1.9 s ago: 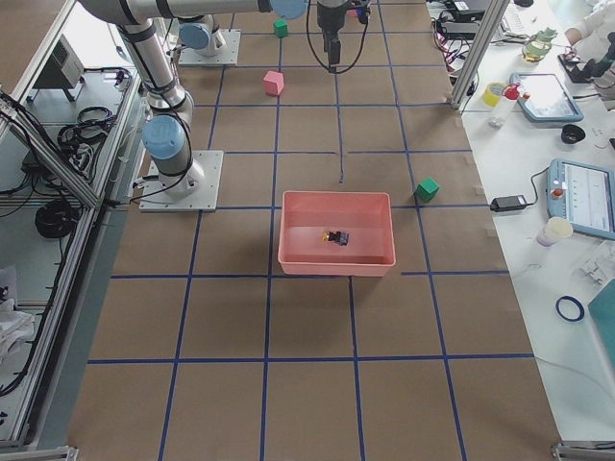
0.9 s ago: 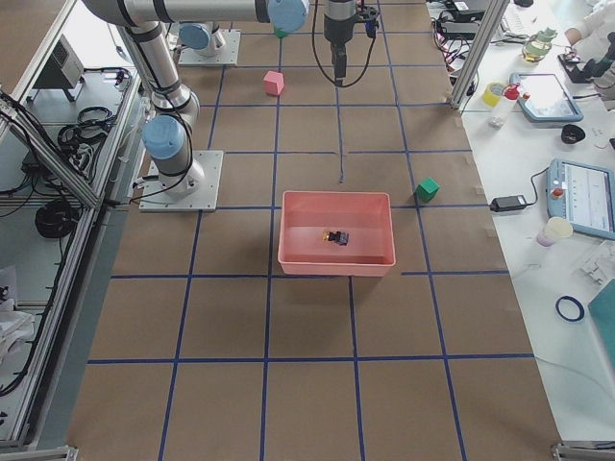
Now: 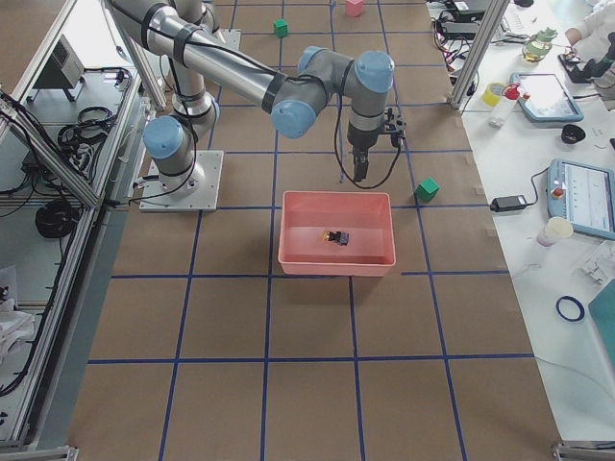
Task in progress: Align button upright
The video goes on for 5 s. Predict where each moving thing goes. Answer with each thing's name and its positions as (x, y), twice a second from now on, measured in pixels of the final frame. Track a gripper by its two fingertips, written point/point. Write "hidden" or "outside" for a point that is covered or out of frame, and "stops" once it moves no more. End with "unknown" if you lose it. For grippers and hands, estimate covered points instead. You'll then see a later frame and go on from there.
robot's right gripper: (356, 156)/(358, 181) (351, 195)/(351, 220) (348, 209)/(348, 234) (347, 218)/(346, 243) (345, 219)/(344, 244) (343, 219)/(343, 244) (341, 220)/(341, 244) (338, 219)/(338, 244) (336, 219)/(336, 244) (338, 219)/(338, 244) (341, 222)/(342, 246)

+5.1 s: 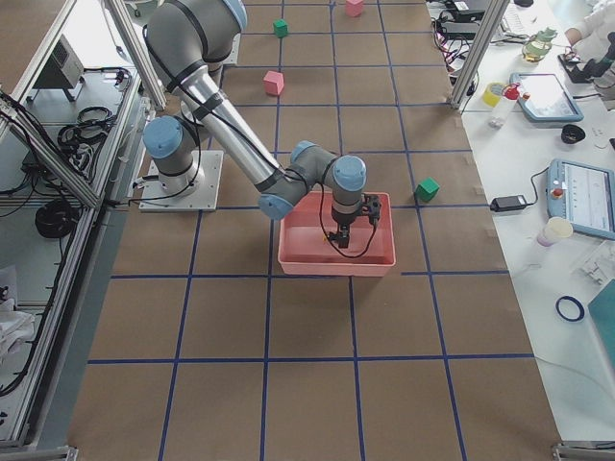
black push button with yellow cap: (336, 237) (336, 237) (337, 236) (342, 222) (350, 192) (353, 138) (353, 99) (346, 91) (341, 88) (338, 92) (336, 95)
robot's right gripper: (342, 222)/(342, 247) (341, 224)/(341, 247) (340, 231)/(340, 243) (345, 226)/(346, 236) (356, 189)/(359, 200) (363, 127)/(366, 136) (358, 93)/(359, 101) (351, 86)/(352, 93) (345, 85)/(345, 91) (342, 89)/(343, 96) (339, 92)/(339, 98)

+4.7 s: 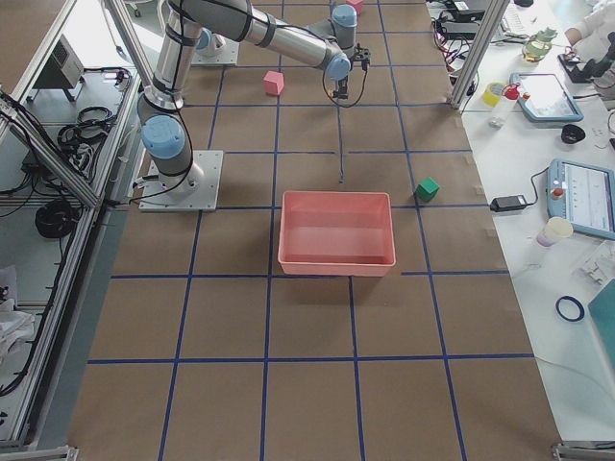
robot's left gripper: outside outside outside outside outside outside outside/(336, 2) (325, 12)/(330, 25) (317, 36)/(323, 49) (315, 57)/(321, 70) (316, 71)/(323, 84)
robot's right gripper: (340, 91)/(341, 98) (337, 93)/(337, 100) (332, 92)/(333, 99) (331, 89)/(333, 99) (340, 75)/(344, 92) (334, 57)/(338, 75) (328, 44)/(330, 63) stops

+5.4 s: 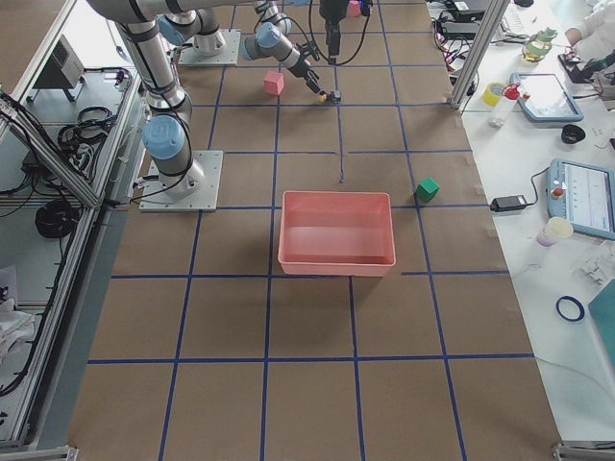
black push button with yellow cap: (331, 97) (331, 97) (331, 97) (331, 97) (331, 97) (332, 94) (335, 90) (335, 84) (331, 76) (330, 76) (332, 82)
robot's left gripper: (315, 78)/(322, 92) (319, 83)/(324, 97) (320, 85)/(324, 100) (320, 87)/(324, 101) (321, 89)/(324, 100) (323, 91)/(325, 98) (327, 83)/(330, 89) (325, 82)/(329, 88) (324, 69)/(330, 74) (319, 74)/(327, 78) (321, 81)/(331, 84)

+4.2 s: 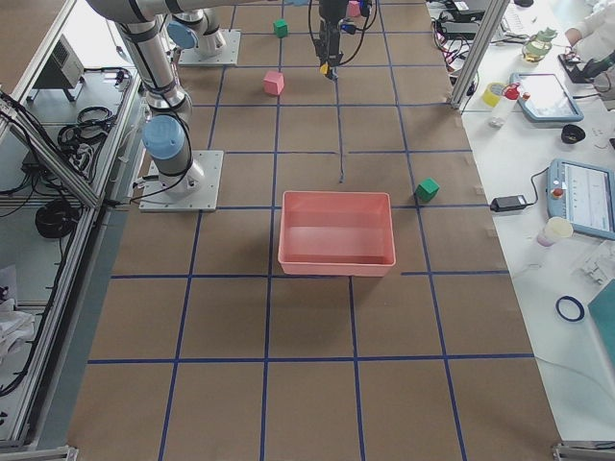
black push button with yellow cap: (329, 72) (331, 78) (333, 85) (335, 91) (335, 94) stops
robot's left gripper: (321, 68)/(327, 73) (318, 79)/(328, 82) (324, 81)/(334, 84) (328, 86)/(338, 89) (328, 89)/(338, 92) (328, 91)/(338, 93) (326, 83)/(347, 88) (338, 63)/(361, 65) (335, 32)/(357, 32) outside outside

